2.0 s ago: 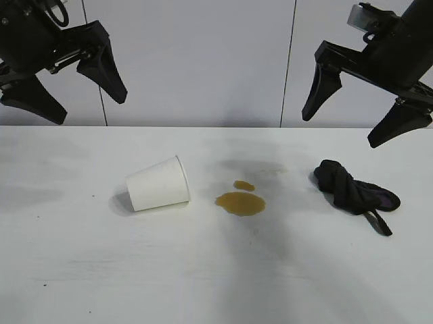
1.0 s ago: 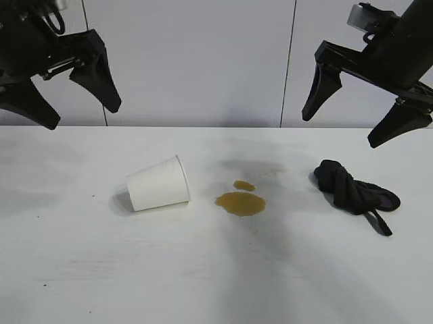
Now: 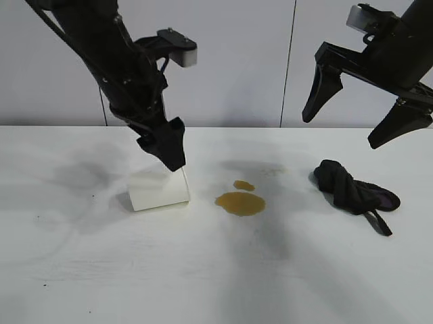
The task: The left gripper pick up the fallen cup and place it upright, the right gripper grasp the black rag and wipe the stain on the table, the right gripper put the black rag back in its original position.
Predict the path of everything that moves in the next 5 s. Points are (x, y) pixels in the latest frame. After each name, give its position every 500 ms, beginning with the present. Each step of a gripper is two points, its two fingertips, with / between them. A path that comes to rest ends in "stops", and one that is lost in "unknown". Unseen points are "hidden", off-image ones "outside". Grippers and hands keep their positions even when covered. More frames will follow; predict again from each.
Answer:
white paper cup: (159, 185) (159, 185) (159, 185) (160, 182) (165, 162) (167, 141) (154, 132) (146, 163) (138, 179) (129, 185) (129, 185)
robot's left gripper: (162, 149)/(179, 171) (167, 174)/(179, 200) (170, 183)/(182, 209) (175, 186)/(184, 204) (193, 167)/(202, 183) (189, 141)/(193, 149) (164, 112)/(167, 121) (161, 155)/(164, 168) (153, 167)/(156, 180) (153, 165)/(157, 184) (143, 128)/(151, 135)

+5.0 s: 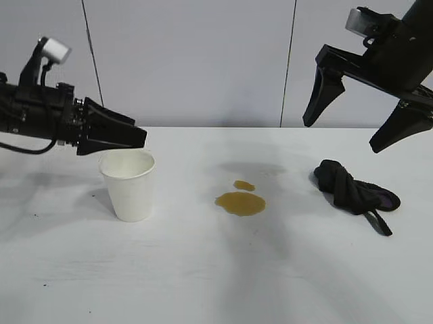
black rag: (355, 192) (355, 192) (355, 192) (355, 192) (355, 192) (355, 192) (356, 192) (356, 185) (317, 140) (241, 162) (258, 192)
robot's left gripper: (146, 131)/(152, 139) (123, 117)/(146, 111) (104, 128)/(138, 116) (106, 130)/(140, 117) (106, 129)/(140, 117) (111, 127)/(146, 110) stops
robot's right gripper: (319, 135)/(362, 151) (319, 137)/(363, 153) (322, 141)/(367, 156) (321, 133)/(364, 148) (333, 131)/(377, 141) (347, 157)/(390, 160) (341, 193)/(369, 195) (348, 196)/(354, 197) (308, 138)/(314, 139) (234, 166)/(240, 167) (247, 196)/(253, 196)

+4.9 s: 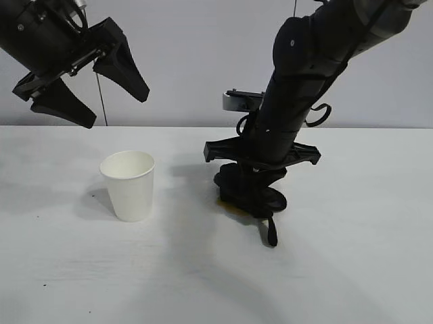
black rag: (250, 194) (297, 182) (254, 195) (265, 194) (284, 191) (246, 208) (255, 201) (241, 207) (227, 213) (271, 197) (305, 200)
robot's right gripper: (242, 196)/(248, 196) (284, 185)/(290, 185) (256, 193)/(261, 194) (247, 205)/(253, 205) (293, 196)/(299, 197) (220, 220)/(226, 220) (262, 203)/(268, 204) (276, 199)/(282, 200) (214, 220)/(221, 220) (278, 197)/(284, 198) (301, 186)/(311, 187)

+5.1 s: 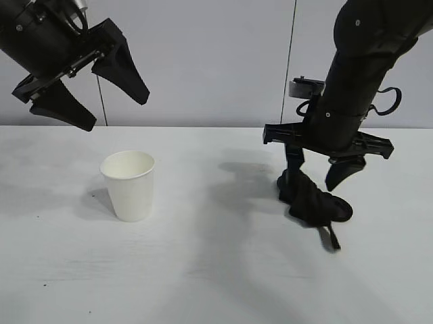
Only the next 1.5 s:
robot's right gripper: (294, 188)/(321, 191) (295, 140)/(339, 149) (304, 125)/(350, 138) (304, 125)/(349, 138)

